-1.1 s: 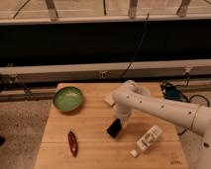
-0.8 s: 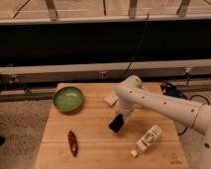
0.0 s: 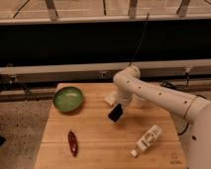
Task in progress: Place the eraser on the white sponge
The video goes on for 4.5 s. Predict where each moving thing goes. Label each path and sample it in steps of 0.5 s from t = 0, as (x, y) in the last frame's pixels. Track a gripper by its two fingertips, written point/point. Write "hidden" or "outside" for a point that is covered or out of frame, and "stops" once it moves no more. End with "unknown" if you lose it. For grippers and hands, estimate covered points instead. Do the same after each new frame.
black eraser: (116, 113) (115, 109) (115, 104) (113, 101) (112, 99) stops
robot's right gripper: (120, 109)/(118, 108) (119, 104)/(118, 103) (119, 100)/(118, 99) (117, 97)/(116, 96) (116, 95)/(115, 94) (115, 94)/(114, 94) (115, 94)/(113, 93) (115, 94)/(112, 93) (117, 95)/(110, 92) (121, 97)/(107, 89)

